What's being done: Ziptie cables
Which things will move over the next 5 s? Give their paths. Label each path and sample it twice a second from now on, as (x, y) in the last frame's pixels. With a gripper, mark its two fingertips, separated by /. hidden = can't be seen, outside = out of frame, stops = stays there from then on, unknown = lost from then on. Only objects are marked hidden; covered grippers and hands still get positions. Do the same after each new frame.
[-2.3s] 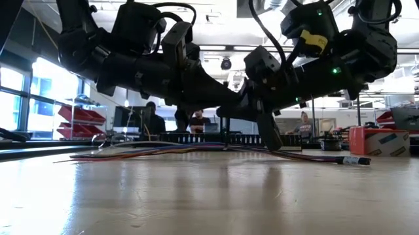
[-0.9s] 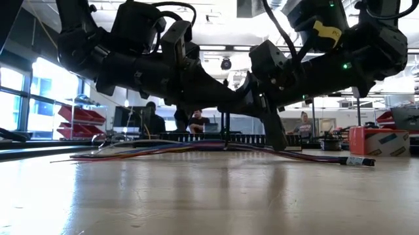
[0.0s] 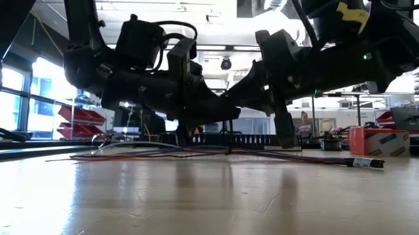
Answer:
multicolored cable bundle: (219, 151) (221, 155) (221, 154) (221, 156) (221, 156) (222, 156) (223, 155) (220, 154) (222, 156) (229, 158) (232, 156)
black zip tie: (228, 122) (230, 125) (237, 129) (250, 144) (250, 144) (248, 144) (242, 143) (237, 138) (239, 134) (247, 126) (239, 150)
robot's left gripper: (237, 115)/(237, 115) (239, 111)/(239, 111) (255, 112)/(255, 112) (275, 141)/(275, 141) (274, 141)/(274, 141) (274, 141)/(274, 141) (275, 141)/(277, 140) (265, 129)/(268, 128) (261, 137)/(270, 138) (257, 104)/(267, 103) (211, 103)/(217, 105)
robot's right gripper: (221, 99)/(221, 99) (229, 121)/(227, 108) (263, 101)/(262, 98) (282, 111)/(284, 114) (271, 124)/(276, 128) (273, 124)/(273, 124) (272, 122)/(272, 122) (268, 115)/(268, 115) stops

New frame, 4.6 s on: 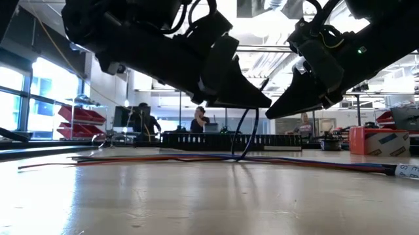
multicolored cable bundle: (230, 158) (232, 156) (232, 156) (230, 157) (227, 158) (213, 157) (206, 157) (211, 157) (211, 157) (212, 157) (219, 151)
black zip tie: (248, 124) (236, 156) (237, 127) (234, 125) (232, 122) (232, 126) (224, 153) (228, 155) (228, 155) (228, 153) (246, 130)
robot's left gripper: (257, 105)/(266, 103) (190, 105)/(193, 106) (150, 125)/(150, 125) (158, 160)/(158, 163) (158, 164)/(158, 164) (169, 165)/(169, 165) (182, 157)/(183, 156) (184, 117)/(185, 115) (168, 139)/(169, 138) (181, 124)/(182, 123) (201, 107)/(202, 110)
robot's right gripper: (267, 115)/(267, 115) (267, 115)/(267, 115) (264, 111)/(264, 111) (265, 123)/(265, 123) (280, 171)/(279, 168) (272, 164)/(272, 163) (269, 169)/(264, 163) (286, 133)/(275, 129) (243, 150)/(236, 141) (221, 156)/(220, 153) (243, 109)/(243, 109)

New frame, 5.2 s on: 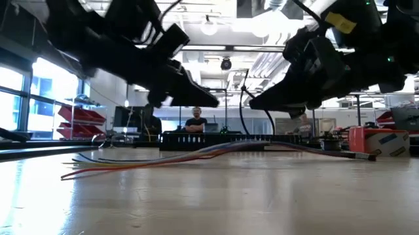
multicolored cable bundle: (223, 148) (227, 146) (231, 151) (235, 157) (234, 157) (234, 156) (229, 153) (219, 149) stops
black zip tie: (255, 116) (263, 108) (265, 116) (267, 124) (270, 117) (264, 116) (242, 121) (227, 119) (226, 120) stops
robot's left gripper: (217, 100)/(217, 103) (246, 102)/(244, 104) (255, 105)/(255, 106) (256, 116)/(256, 116) (270, 107)/(270, 107) (264, 115)/(264, 115) (238, 127)/(238, 127) (219, 102)/(219, 102) (223, 110)/(223, 110) stops
robot's right gripper: (251, 104)/(251, 104) (257, 97)/(257, 97) (258, 101)/(258, 101) (262, 118)/(262, 119) (305, 137)/(297, 140) (312, 170)/(307, 166) (279, 156)/(279, 156) (262, 131)/(261, 124) (253, 102)/(258, 107) (243, 82)/(248, 92) (239, 92)/(240, 94)

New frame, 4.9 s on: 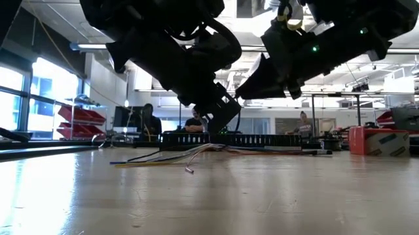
black zip tie: (227, 121) (228, 126) (225, 134) (226, 133) (227, 133) (227, 132) (227, 131) (227, 130) stops
robot's left gripper: (224, 107)/(224, 107) (226, 109)/(227, 110) (227, 108)/(229, 117) (225, 107)/(228, 116) (210, 90)/(215, 94) (192, 119)/(198, 117) (218, 95)/(222, 96) (224, 94)/(224, 96) (236, 109)/(237, 112) stops
robot's right gripper: (238, 93)/(242, 96) (246, 104)/(246, 104) (246, 115)/(246, 115) (245, 114)/(245, 114) (246, 114)/(246, 114) (248, 111)/(248, 111) (237, 103)/(237, 103) (236, 106)/(236, 106) (235, 103)/(235, 103) (236, 106)/(236, 106) (241, 112)/(241, 111)

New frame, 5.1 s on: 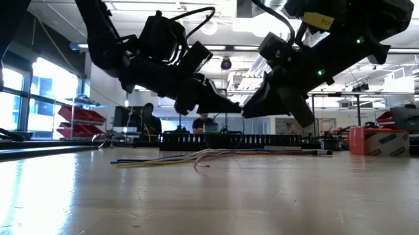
robot's right gripper: (244, 115)/(244, 111) (248, 117)/(249, 112) (239, 106)/(241, 103) (242, 109)/(242, 109) (245, 110)/(245, 110) (244, 109)/(244, 109) (243, 109)/(243, 109) (243, 109)/(243, 109) (245, 108)/(245, 107) (243, 115)/(245, 111) (242, 115)/(242, 115)

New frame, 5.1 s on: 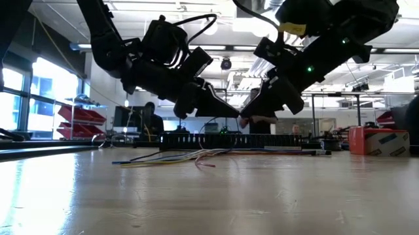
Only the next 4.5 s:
robot's right gripper: (242, 115)/(242, 114) (282, 124)/(282, 124) (273, 108)/(273, 108) (249, 113)/(248, 110) (242, 118)/(242, 117) (247, 124)/(247, 124) (284, 122)/(284, 122) (252, 122)/(252, 116) (247, 125)/(247, 124) (246, 122)/(246, 122)

